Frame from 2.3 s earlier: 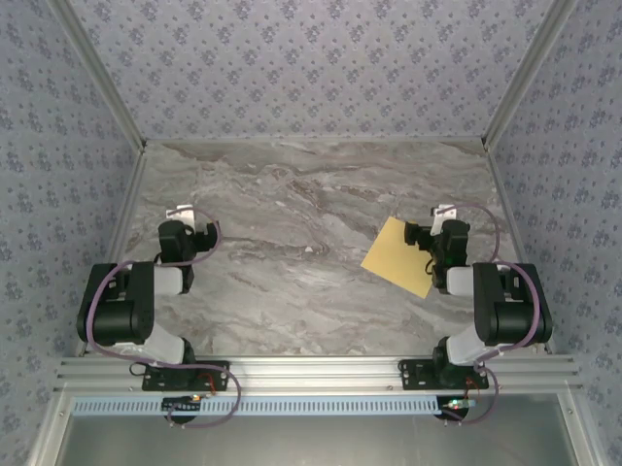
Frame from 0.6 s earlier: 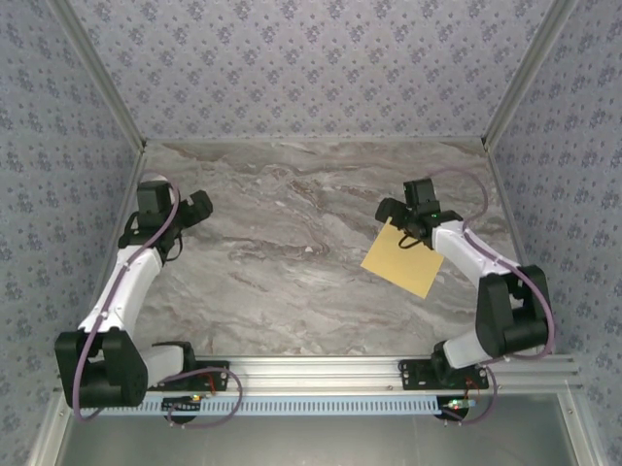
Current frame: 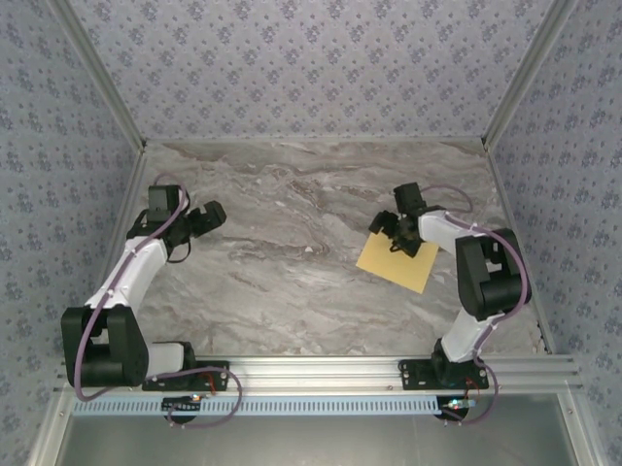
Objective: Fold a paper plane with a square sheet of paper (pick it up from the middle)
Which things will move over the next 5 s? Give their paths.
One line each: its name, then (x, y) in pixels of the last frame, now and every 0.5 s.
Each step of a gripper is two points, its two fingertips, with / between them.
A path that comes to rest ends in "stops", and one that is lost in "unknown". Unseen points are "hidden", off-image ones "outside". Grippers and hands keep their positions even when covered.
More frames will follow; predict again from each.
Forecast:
yellow sheet of paper: (400, 253) (358, 260) (344, 265) (344, 265) (344, 264) (329, 257) (316, 251) (324, 256) (331, 261) stops
robot's left gripper: (190, 229)/(219, 214) (195, 231)/(223, 217) (201, 234)/(229, 221) (202, 237)/(230, 223) (202, 237)/(230, 224) (213, 241)/(239, 226) (253, 254)/(275, 238) (278, 261)/(297, 248) (311, 259)/(316, 256) (320, 262)/(320, 262) (319, 262)/(320, 262)
robot's right gripper: (375, 231)/(400, 247) (315, 255)/(344, 260) (330, 256)/(364, 257) (326, 262)/(359, 263) (329, 262)/(358, 264) (326, 258)/(332, 259) (318, 249)/(325, 253) (330, 255)/(343, 259) (332, 257)/(345, 259) (332, 257)/(345, 259) (338, 258)/(351, 261)

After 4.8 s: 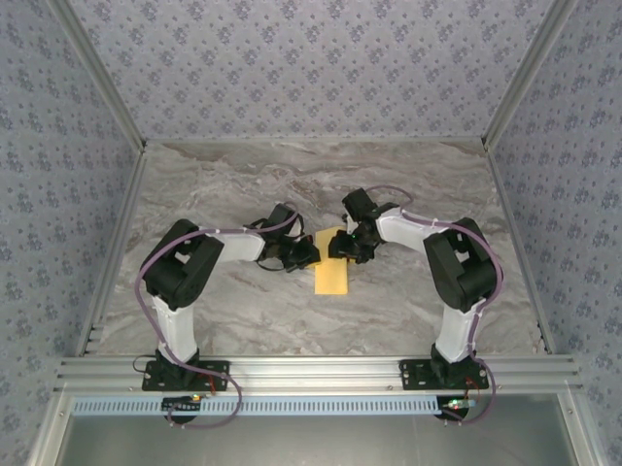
robot's left gripper: (319, 262)/(320, 262) (319, 262)/(320, 262) (308, 239)/(312, 236) (306, 242)/(310, 239) (306, 244)/(310, 242) (315, 256)/(318, 254) (318, 258)/(321, 256) (314, 251)/(316, 250) (320, 253)/(322, 252) (320, 262)/(322, 262) (320, 264)/(321, 263)

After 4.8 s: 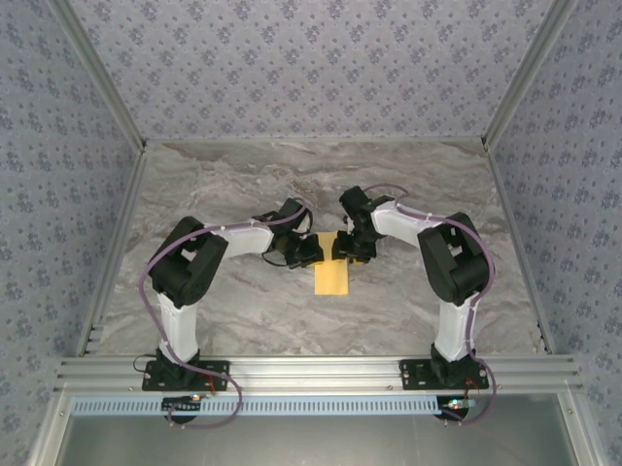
robot's right gripper: (337, 261)/(350, 263) (340, 250)/(342, 250) (331, 259)/(331, 259) (353, 258)/(353, 258) (335, 254)/(335, 254) (354, 242)/(354, 242) (337, 240)/(337, 240) (359, 223)/(359, 223) (338, 259)/(338, 259) (341, 268)/(341, 268) (334, 271)/(334, 271)

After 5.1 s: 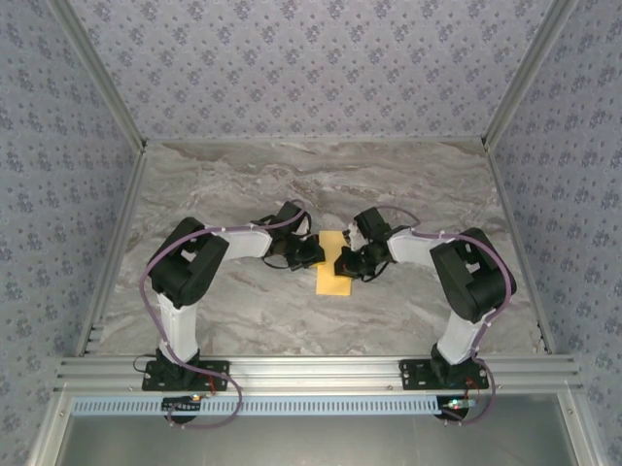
robot's left gripper: (321, 267)/(321, 266) (321, 267)/(321, 267) (319, 261)/(319, 261) (313, 260)/(313, 260) (322, 260)/(322, 260) (331, 281)/(332, 281) (335, 279)/(335, 278) (336, 286)/(337, 285) (335, 288)/(336, 287) stops
robot's right gripper: (335, 275)/(335, 275) (351, 294)/(351, 294) (345, 248)/(345, 248) (340, 242)/(340, 242) (365, 267)/(365, 267) (355, 267)/(355, 267) (345, 276)/(345, 276) (345, 279)/(345, 279) (345, 283)/(345, 283) (348, 282)/(348, 282) (380, 270)/(380, 270)

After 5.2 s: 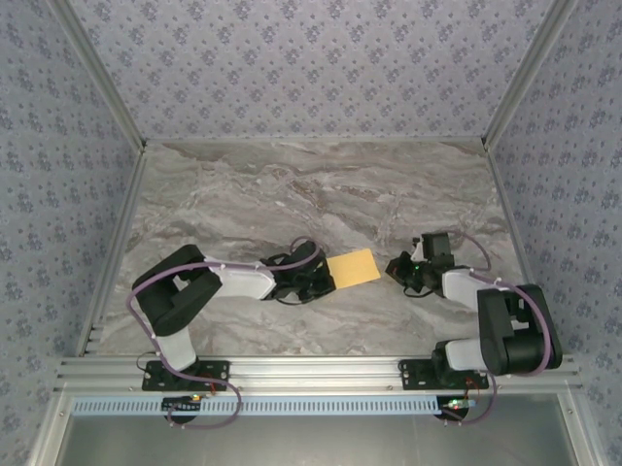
robot's left gripper: (330, 289)/(331, 289) (320, 282)/(321, 282) (323, 280)/(324, 280) (335, 275)/(335, 275) (329, 276)/(329, 276) (306, 275)/(306, 275) (281, 265)/(285, 263) (227, 251)/(255, 234) (219, 258)/(248, 242) (237, 263)/(266, 249) (260, 266)/(286, 253)
robot's right gripper: (386, 270)/(386, 270) (351, 273)/(351, 273) (355, 277)/(355, 277) (354, 277)/(354, 277) (355, 277)/(355, 277) (355, 277)/(355, 277) (355, 271)/(355, 271) (304, 259)/(312, 260) (306, 283)/(311, 281) (356, 261)/(369, 264) (351, 256)/(361, 259)

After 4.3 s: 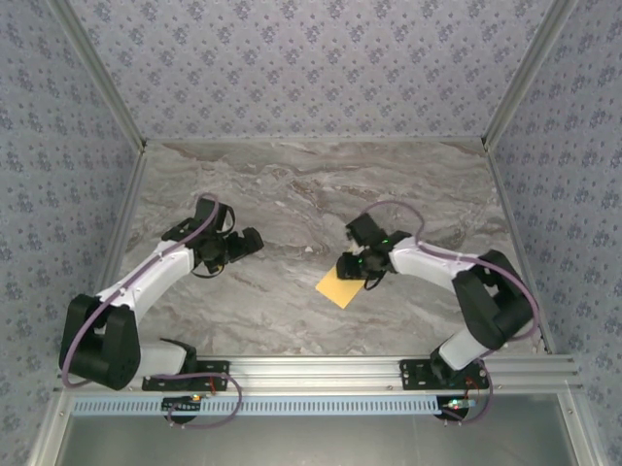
yellow sheet of paper: (351, 274) (346, 272) (341, 269) (335, 267) stops
robot's left gripper: (228, 261)/(257, 246) (252, 267)/(280, 254) (276, 273)/(295, 263) (277, 273)/(294, 261) (263, 273)/(280, 259) (262, 274)/(279, 260) (262, 274)/(279, 260) (263, 274)/(280, 260) (301, 273)/(307, 269) (320, 275)/(321, 274) (321, 277)/(321, 277)
robot's right gripper: (341, 274)/(353, 274) (359, 263)/(370, 266) (338, 247)/(347, 249) (323, 279)/(347, 272) (315, 293)/(344, 281) (317, 290)/(345, 281) (317, 292)/(345, 281) (323, 289)/(346, 281) (327, 281)/(345, 281) (328, 279)/(345, 280) (332, 260)/(346, 263)

